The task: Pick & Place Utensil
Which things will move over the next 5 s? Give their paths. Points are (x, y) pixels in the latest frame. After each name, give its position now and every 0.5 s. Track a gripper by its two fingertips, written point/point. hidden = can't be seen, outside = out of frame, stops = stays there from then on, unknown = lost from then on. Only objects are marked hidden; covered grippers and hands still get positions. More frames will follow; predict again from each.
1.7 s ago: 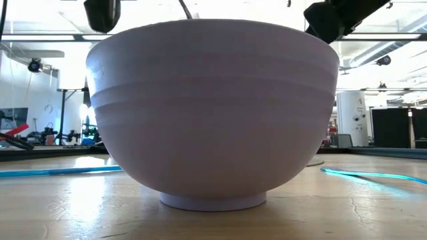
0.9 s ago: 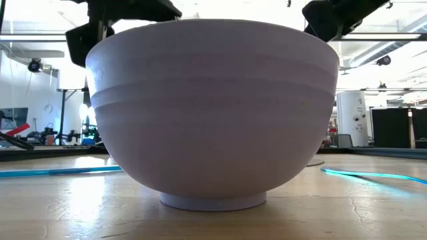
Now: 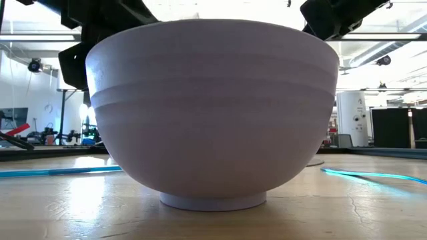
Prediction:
lavender bowl: (213, 112) (214, 111) (216, 109) (218, 107) (221, 104) stops
left gripper: (150, 110)/(170, 107) (152, 111)/(169, 109) (153, 113)/(167, 111) (153, 113)/(167, 111) (153, 113)/(167, 111) (152, 113)/(166, 111) (145, 97)/(159, 95) (138, 88)/(151, 86) (126, 75)/(137, 73) (106, 46)/(114, 44) (86, 17)/(90, 15)
right gripper: (294, 55)/(304, 59) (294, 55)/(304, 59) (294, 55)/(304, 59) (294, 55)/(304, 59) (294, 55)/(304, 59) (294, 55)/(304, 59) (294, 55)/(304, 59) (294, 55)/(304, 59) (296, 55)/(306, 58) (303, 54)/(313, 56) (310, 53)/(320, 53)

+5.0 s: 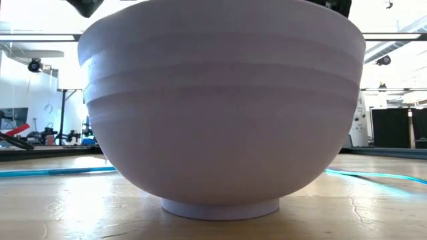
right gripper: (310, 53)/(320, 53) (313, 39)/(320, 38) (346, 42)/(342, 40) (376, 91)/(370, 88) (424, 116)/(415, 112) (410, 113)/(398, 108) (405, 135)/(400, 130) (401, 157)/(403, 152) (396, 179)/(406, 175) (394, 179)/(402, 176) (392, 180)/(399, 177)

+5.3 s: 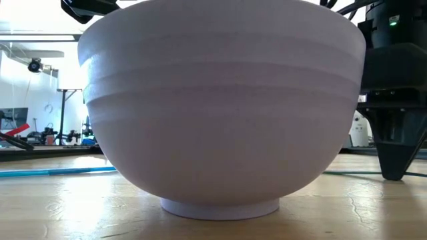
shiny iridescent metal utensil: (402, 174) (393, 145) (379, 112) (352, 84) hidden hidden hidden hidden hidden hidden hidden
left gripper: (82, 23)/(86, 21) (82, 23)/(86, 21) (83, 23)/(87, 21) (88, 18)/(93, 16) (107, 21)/(112, 19) outside outside outside outside outside outside
right gripper: (391, 180)/(397, 177) (371, 150)/(376, 147) (349, 113)/(353, 111) (320, 80)/(324, 77) (287, 58)/(291, 56) outside outside outside outside outside outside

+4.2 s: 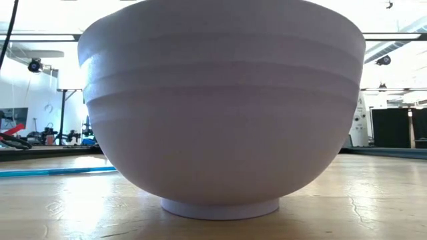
left gripper: outside outside outside outside outside outside outside outside (176, 41)/(186, 38) (173, 63)/(183, 59) (172, 74)/(182, 71)

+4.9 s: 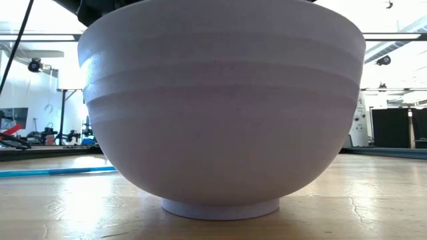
left gripper: (172, 73)/(182, 70) (171, 77)/(181, 74) (170, 80)/(180, 77) (168, 81)/(181, 78) (165, 81)/(182, 78) (163, 80)/(183, 77) (161, 73)/(181, 70) (154, 54)/(172, 51) (136, 38)/(151, 35) (109, 37)/(122, 34) (87, 55)/(102, 53)
right gripper: (257, 52)/(262, 50) (257, 53)/(262, 51) (257, 53)/(262, 51) (257, 53)/(262, 51) (255, 53)/(264, 51) (254, 53)/(267, 51) (254, 52)/(267, 50) (266, 47)/(279, 46) (290, 43)/(303, 45) (304, 43)/(318, 45) (307, 43)/(320, 45)

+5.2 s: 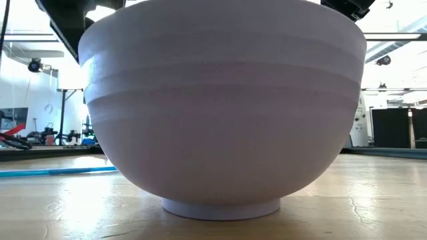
blue plastic utensil: (59, 171) (59, 171) (59, 171) (59, 171) (59, 171) (59, 171) (59, 171) (59, 171) (59, 171) (60, 163) (67, 133)
left gripper: (80, 65)/(97, 64) (61, 92)/(70, 89) (42, 128)/(46, 123) (33, 136)/(39, 132) (36, 119)/(42, 117) (26, 135)/(32, 132) (20, 159)/(31, 156) (11, 169)/(22, 163) (4, 178)/(14, 170) (12, 169)/(18, 165) (39, 137)/(43, 134)

